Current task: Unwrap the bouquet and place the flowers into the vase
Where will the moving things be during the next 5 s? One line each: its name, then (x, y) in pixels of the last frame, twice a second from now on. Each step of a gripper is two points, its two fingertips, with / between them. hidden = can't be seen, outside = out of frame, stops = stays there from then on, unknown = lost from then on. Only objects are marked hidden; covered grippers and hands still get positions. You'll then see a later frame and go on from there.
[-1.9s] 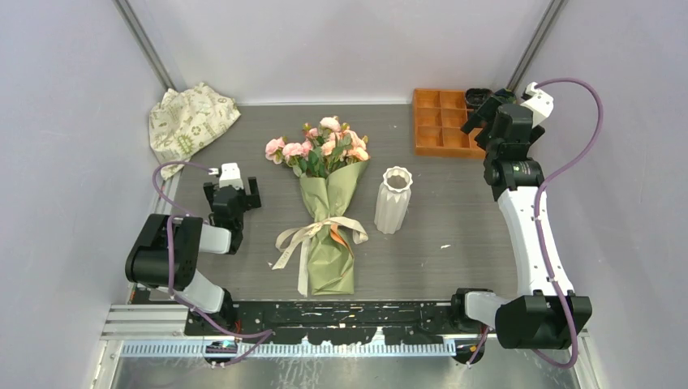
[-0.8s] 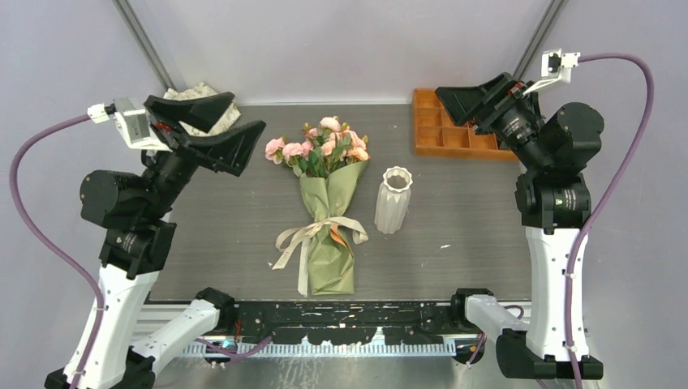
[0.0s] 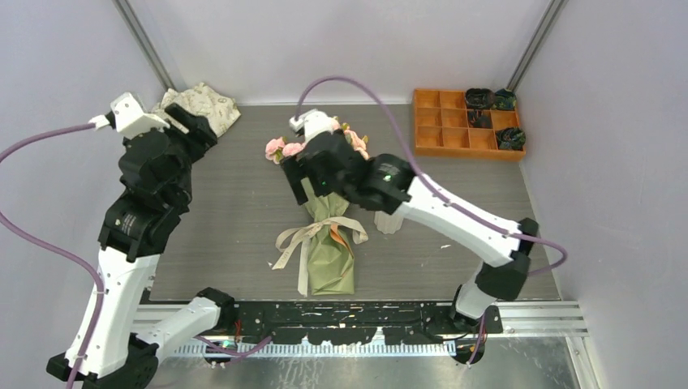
green and orange wrapping paper: (331, 226) (331, 226) (331, 226) (331, 226) (331, 226) (331, 226) (332, 226) (343, 224) stops
cream ribbon: (315, 240) (315, 240) (315, 240) (315, 240) (315, 240) (314, 240) (313, 240) (323, 230) (324, 228) (328, 216) (336, 208)
robot's left gripper: (179, 133)/(203, 117) (168, 200)/(192, 182) (173, 202)/(197, 185) (182, 202)/(207, 187) (186, 201)/(209, 188) (190, 201)/(213, 187) (209, 198)/(231, 186) (257, 190)/(276, 182) (312, 183)/(324, 178) (306, 175)/(318, 172) (272, 189)/(288, 189)
robot's right gripper: (297, 183)/(330, 164) (295, 228)/(320, 206) (294, 240)/(311, 225) (295, 246)/(311, 231) (301, 245)/(315, 231) (311, 239)/(315, 234) (316, 229)/(316, 229) (331, 199)/(331, 199) (327, 196)/(327, 196) (347, 162)/(347, 162) (377, 138)/(377, 138)

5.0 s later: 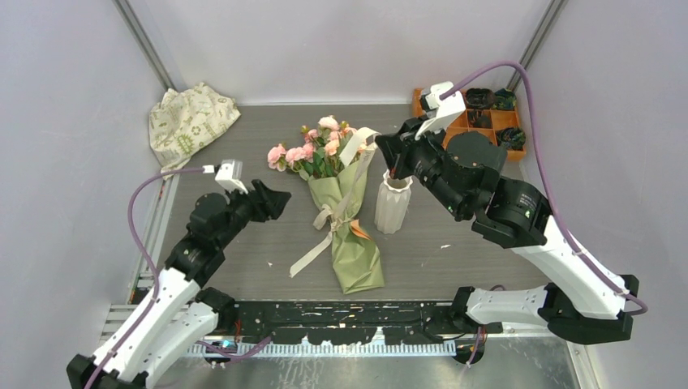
cream ribbon: (337, 207) (339, 204) (339, 204) (340, 204) (341, 203) (341, 203) (340, 203) (334, 200) (314, 195) (302, 191) (294, 204)
robot's left gripper: (272, 193)/(289, 194) (299, 234)/(318, 241) (313, 224)/(335, 232) (326, 222)/(344, 229) (316, 215)/(331, 219) (328, 231)/(340, 235) (335, 227)/(340, 229) (311, 208)/(312, 208) (256, 183)/(259, 183) (211, 176)/(219, 173) (234, 178)/(255, 173)
robot's right gripper: (378, 136)/(378, 136) (379, 130)/(379, 130) (375, 130)/(375, 130) (377, 129)/(377, 129) (377, 130)/(377, 130) (378, 130)/(378, 130) (379, 131)/(379, 131) (373, 130)/(374, 130) (341, 124)/(342, 124) (312, 105)/(316, 104) (323, 136)/(342, 131)

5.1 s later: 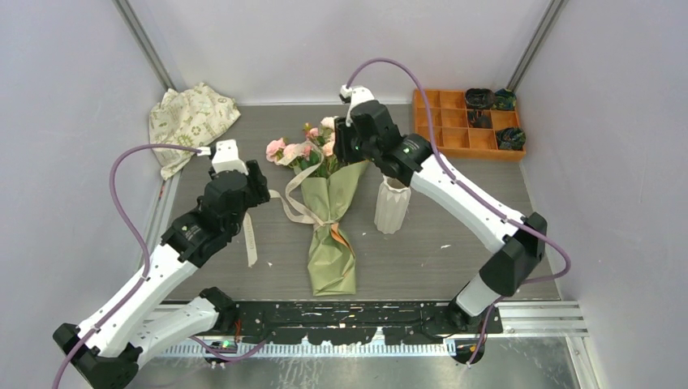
green and orange wrapping paper: (331, 227) (331, 227) (332, 227) (334, 229) (334, 229) (334, 229) (334, 228) (332, 226) (330, 223) (330, 219) (330, 210)
robot's left gripper: (244, 181)/(264, 177) (255, 189)/(274, 187) (265, 195)/(283, 194) (285, 210)/(299, 209) (297, 223)/(310, 223) (302, 224)/(314, 223) (302, 224)/(314, 223) (299, 225)/(311, 224) (294, 221)/(307, 220) (303, 215)/(316, 214) (307, 212)/(320, 213)
robot's right gripper: (334, 151)/(343, 148) (315, 208)/(323, 205) (323, 218)/(331, 215) (330, 225)/(339, 221) (328, 228)/(339, 224) (331, 229)/(341, 226) (327, 224)/(335, 221) (329, 227)/(339, 223) (333, 221)/(333, 221) (326, 194)/(326, 194) (328, 193)/(328, 193)

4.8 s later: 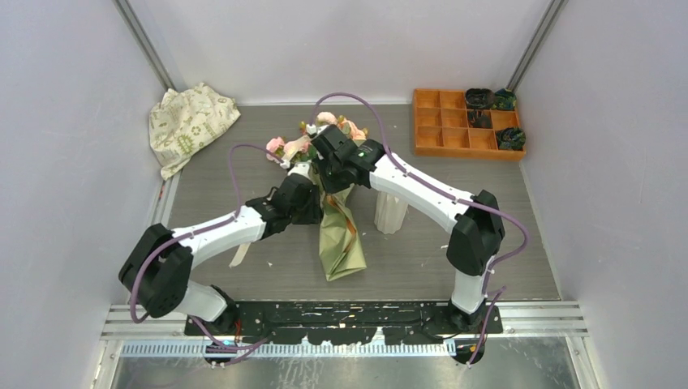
green and orange wrapping paper: (337, 215) (316, 201) (339, 196) (350, 213) stops
cream ribbon: (294, 202) (286, 198) (301, 190) (311, 198) stops
robot's left gripper: (307, 213)/(320, 213) (288, 197)/(300, 194) (279, 205)/(290, 201) (276, 190)/(287, 186) (265, 183)/(278, 180) (263, 188)/(276, 185) stops
robot's right gripper: (328, 190)/(328, 190) (330, 184)/(330, 184) (356, 163)/(356, 163) (352, 172)/(362, 169) (326, 190)/(339, 185) (325, 215)/(339, 209) (325, 215)/(343, 207) (324, 203)/(341, 194) (331, 206)/(347, 197) (334, 220)/(350, 211) (335, 229)/(352, 219)

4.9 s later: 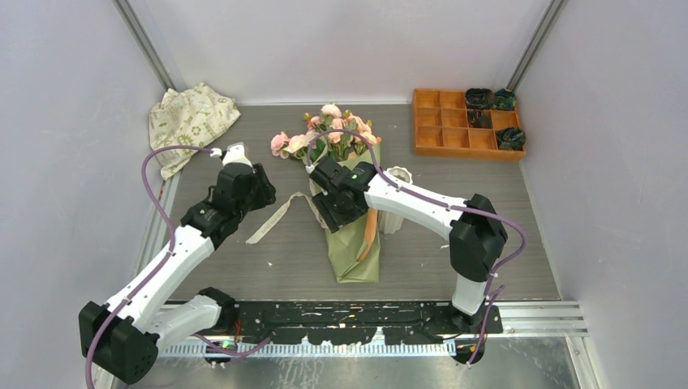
green and orange wrapping paper: (350, 214) (350, 214) (350, 214) (332, 213) (315, 212) (309, 213) (304, 215) (296, 214) stops
cream ribbon: (313, 201) (313, 201) (311, 197) (306, 193) (302, 186) (304, 169) (305, 151) (314, 157) (330, 166) (360, 164) (377, 175)
robot's left gripper: (259, 192)/(272, 188) (258, 192)/(272, 189) (269, 195)/(282, 193) (296, 193)/(308, 193) (306, 186)/(318, 187) (289, 173)/(307, 170) (267, 120)/(288, 114) (253, 88)/(277, 80) (272, 147)/(291, 141) (281, 163)/(299, 157) (283, 168)/(300, 163)
robot's right gripper: (335, 230)/(352, 220) (341, 227)/(351, 220) (335, 203)/(335, 202) (321, 171)/(321, 170) (317, 157)/(318, 156) (324, 157)/(325, 157) (343, 171)/(344, 171) (355, 159)/(355, 159) (378, 127)/(379, 127) (421, 123)/(422, 123) (463, 137)/(473, 138)

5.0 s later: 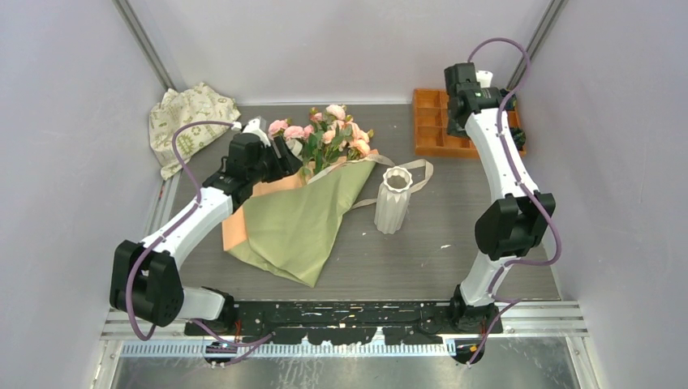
robot's left gripper: (283, 168)/(300, 163) (282, 171)/(300, 165) (282, 171)/(300, 166) (283, 172)/(300, 167) (283, 174)/(300, 170) (283, 175)/(300, 171) (283, 178)/(300, 174) (282, 180)/(300, 176) stops
robot's right gripper: (462, 136)/(471, 138) (418, 125)/(434, 129) (386, 141)/(402, 145) (366, 151)/(384, 155) (373, 157)/(376, 157) (378, 168)/(378, 168) (389, 167)/(400, 168) (375, 169)/(394, 175) (370, 169)/(385, 174) (378, 169)/(381, 170) (394, 162)/(395, 162)

